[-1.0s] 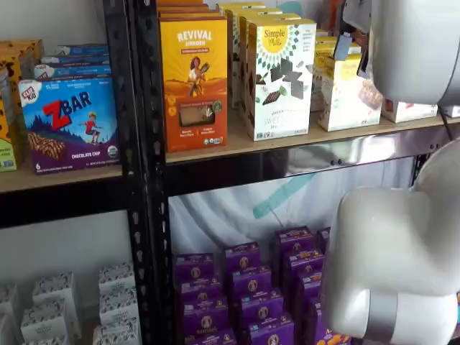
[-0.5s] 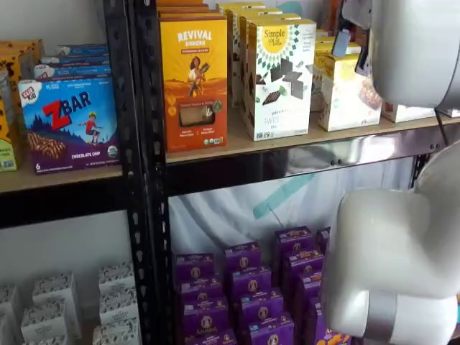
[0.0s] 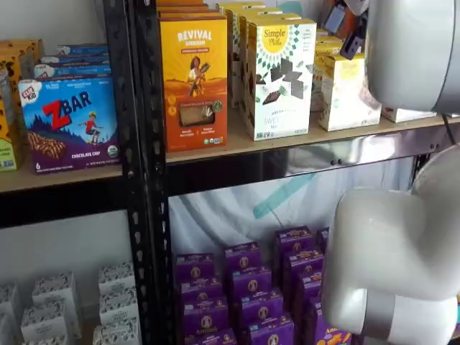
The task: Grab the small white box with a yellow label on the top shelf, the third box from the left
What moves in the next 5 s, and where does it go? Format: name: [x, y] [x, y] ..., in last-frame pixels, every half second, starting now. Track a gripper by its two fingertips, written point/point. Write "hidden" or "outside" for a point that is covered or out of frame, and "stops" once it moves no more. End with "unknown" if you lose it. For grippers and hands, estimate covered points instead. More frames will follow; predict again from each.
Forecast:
robot gripper: [331, 30]/[346, 57] [326, 32]/[343, 55] [325, 39]/[342, 58] [323, 45]/[341, 61] [328, 51]/[349, 65] [330, 58]/[351, 72] [331, 63]/[351, 78] [331, 67]/[351, 83] [332, 72]/[352, 88] [334, 75]/[353, 91] [340, 83]/[350, 93]

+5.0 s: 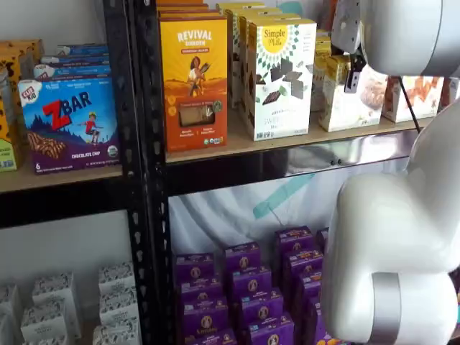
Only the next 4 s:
small white box with yellow label: [351, 93] [352, 94] [353, 95] [353, 97] [354, 102] [349, 112] [344, 122] [347, 123] [351, 126]
robot gripper: [340, 83]/[350, 93] [341, 86]/[349, 92] [342, 87]/[347, 92] [340, 89]/[345, 93] [339, 95]/[344, 100] [340, 98]/[344, 104] [340, 101]/[345, 106] [343, 102]/[348, 107] [348, 104]/[352, 109]

